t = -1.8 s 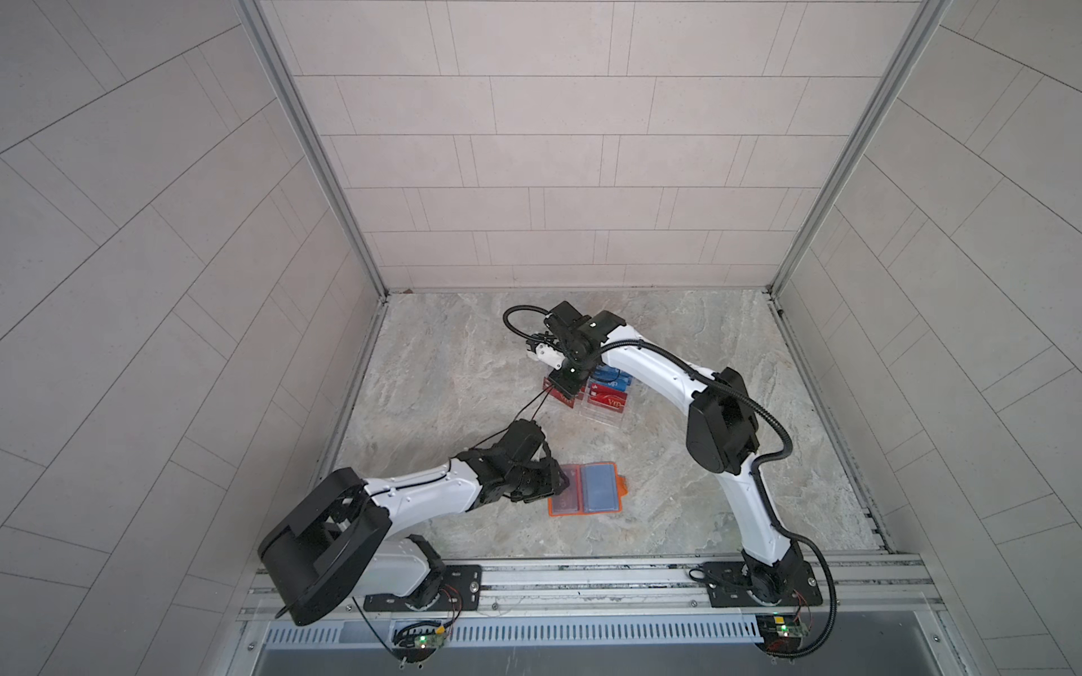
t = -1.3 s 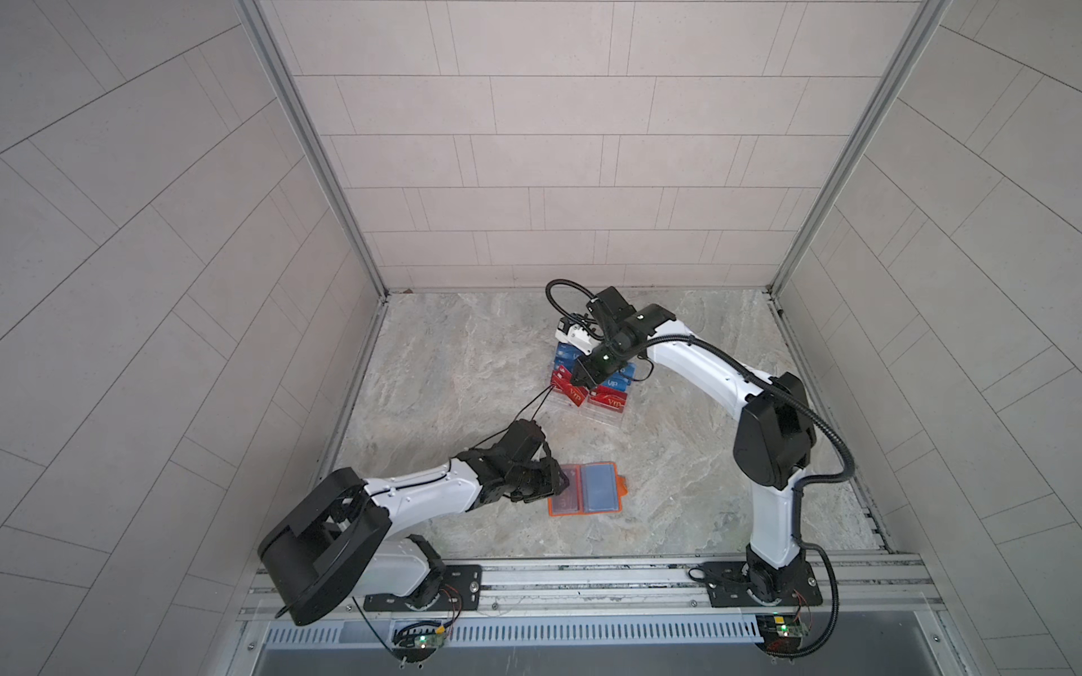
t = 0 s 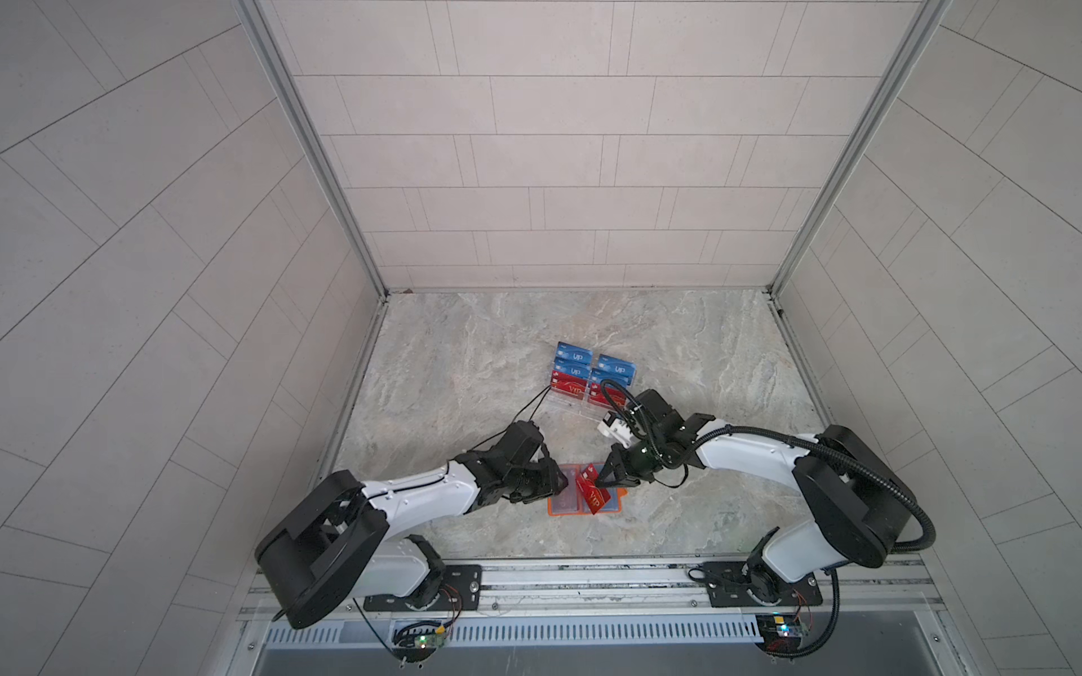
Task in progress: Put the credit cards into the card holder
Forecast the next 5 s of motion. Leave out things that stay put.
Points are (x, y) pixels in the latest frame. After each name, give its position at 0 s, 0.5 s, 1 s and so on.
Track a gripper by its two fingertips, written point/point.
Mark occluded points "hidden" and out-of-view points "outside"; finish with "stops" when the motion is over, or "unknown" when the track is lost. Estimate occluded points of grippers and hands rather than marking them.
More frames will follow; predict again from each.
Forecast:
red credit card: (592, 490) (593, 492) (592, 492) (585, 486) (579, 481) (575, 481) (574, 483) stops
left gripper: (566, 487)/(568, 480) (566, 487)/(568, 480) (566, 487)/(568, 480) (566, 487)/(568, 480) (566, 487)/(568, 480) (566, 487)/(568, 480) (564, 487)/(566, 480) (562, 486)/(564, 479) (560, 483)/(561, 477) (558, 460)/(560, 453) (548, 450)/(549, 443)
right gripper: (598, 487)/(595, 482) (600, 487)/(597, 482) (598, 488)/(595, 483) (593, 484)/(589, 479) (586, 482)/(583, 477) (581, 486)/(578, 481) (577, 491)/(574, 486) (573, 495)/(569, 488) (570, 493)/(566, 488) (582, 473)/(575, 465) (576, 439)/(568, 429)

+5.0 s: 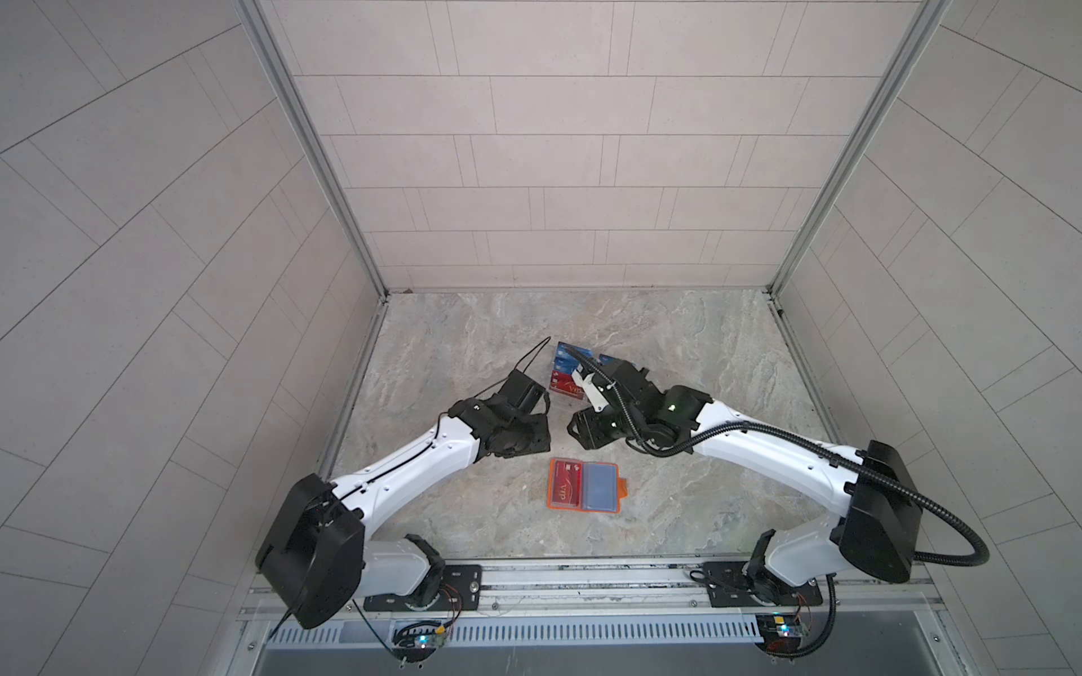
left gripper: (548, 450)/(549, 443) (549, 459)/(551, 453) (563, 467)/(565, 460) (580, 474)/(583, 467) (594, 480)/(597, 473) (597, 479)/(600, 472) (599, 479)/(603, 472) (599, 480)/(603, 474) (598, 483)/(601, 478) stops
right gripper: (576, 439)/(568, 429) (598, 414)/(592, 405) (606, 433)/(601, 425) (610, 464)/(606, 457) (614, 488)/(610, 482) stops

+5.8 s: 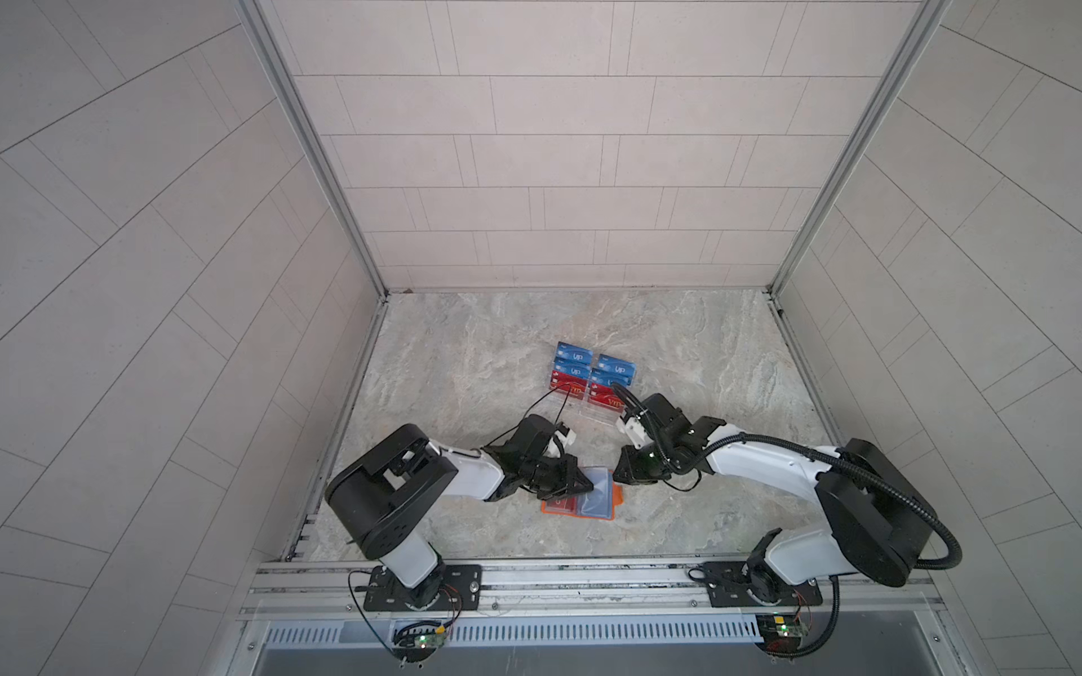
left gripper: (592, 490)/(593, 485) (592, 489)/(594, 484) (593, 489)/(595, 484) (593, 488)/(595, 483) (593, 490)/(595, 485) (593, 489)/(595, 484) (595, 487)/(596, 481) (566, 475)/(570, 466) (556, 490)/(560, 483) (566, 487)/(570, 480) (567, 486)/(570, 479)
right gripper: (617, 482)/(612, 477) (616, 483)/(611, 478) (614, 484)/(609, 479) (611, 487)/(606, 481) (600, 485)/(595, 480) (606, 490)/(601, 484) (605, 493)/(599, 488) (583, 492)/(578, 487) (578, 487)/(573, 482) (571, 451)/(566, 444) (582, 429)/(576, 422)

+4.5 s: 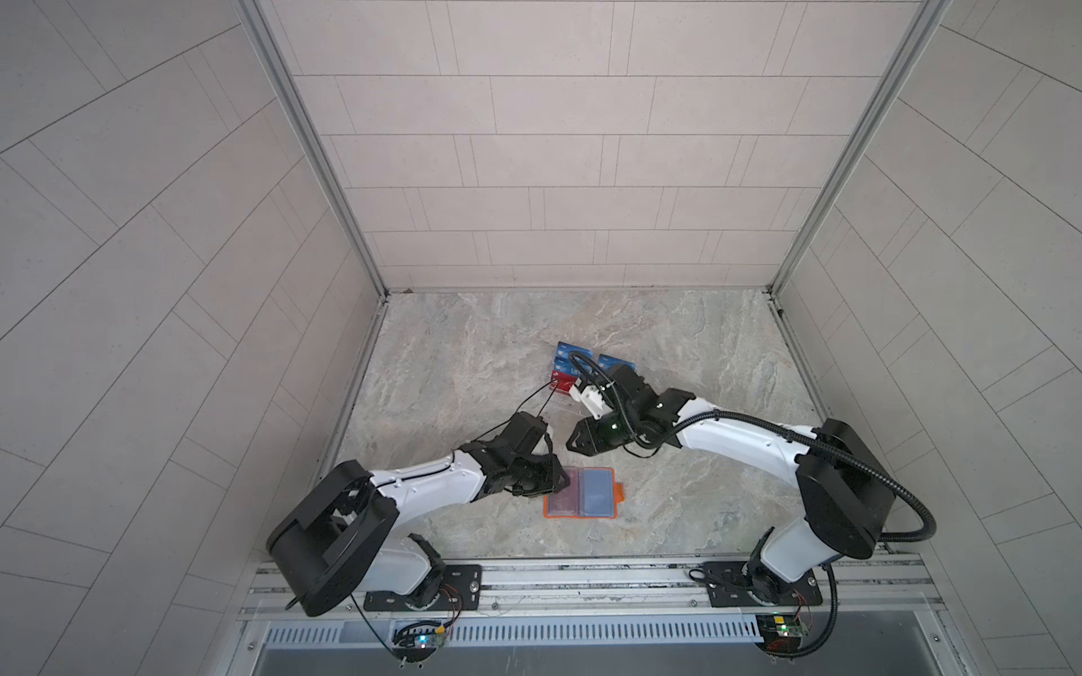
right gripper: (571, 451)/(566, 444) (582, 429)/(576, 422) (593, 407)/(586, 401) (604, 385)/(595, 379) (603, 387)/(596, 380) (603, 393)/(596, 386) stops

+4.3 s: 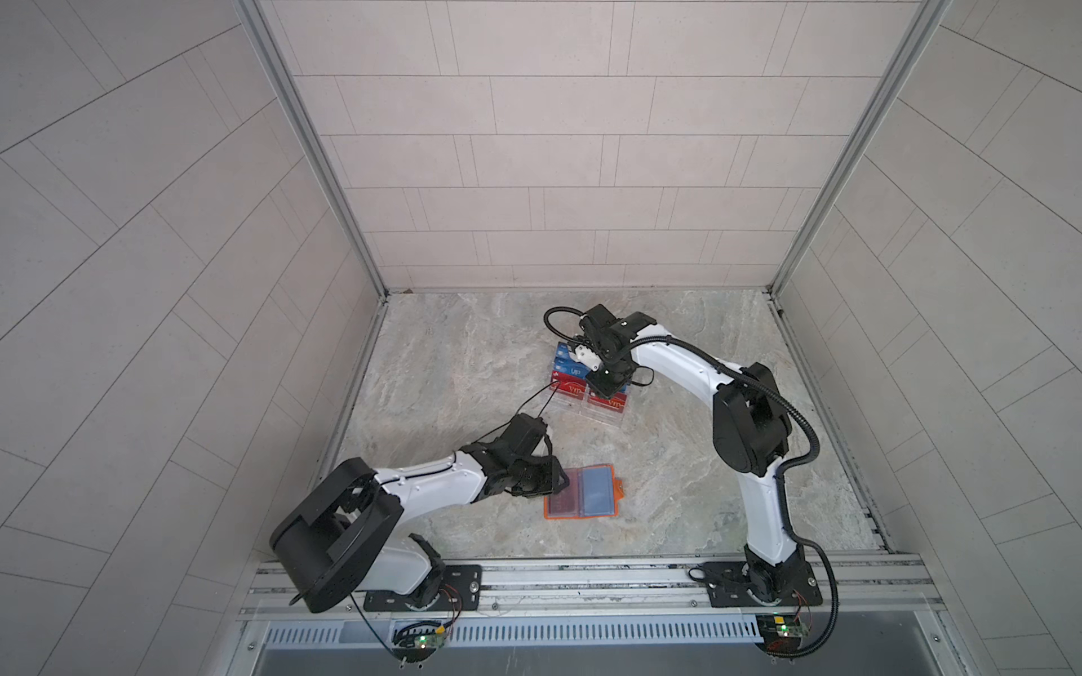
red credit card: (607, 401) (606, 399) (606, 398) (604, 396) (598, 403) (596, 458) (593, 490) (587, 494) stops
right gripper: (600, 397)/(595, 390) (600, 397)/(597, 390) (599, 396)/(599, 390) (598, 394)/(600, 389) (595, 399)/(596, 393) (595, 448)/(592, 443) (593, 480)/(590, 475) (589, 483)/(586, 478) (587, 485)/(584, 480) stops

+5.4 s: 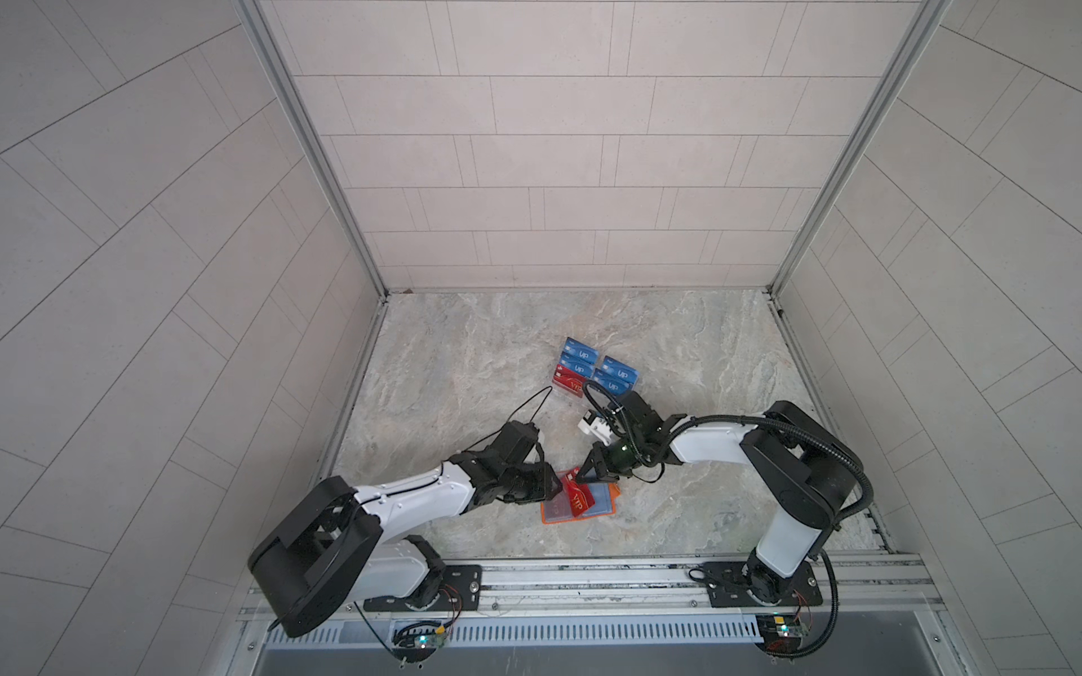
red credit card: (576, 492) (573, 491) (572, 491) (573, 492) (572, 493) (565, 492) (558, 492) stops
right gripper: (578, 482)/(575, 477) (575, 480)/(571, 475) (574, 485)/(571, 480) (574, 492)/(571, 487) (572, 495)/(569, 490) (566, 499)/(563, 493) (559, 507)/(555, 499) (556, 509)/(551, 500) (556, 509)/(551, 500) (556, 509)/(551, 500) (578, 493)/(571, 485)

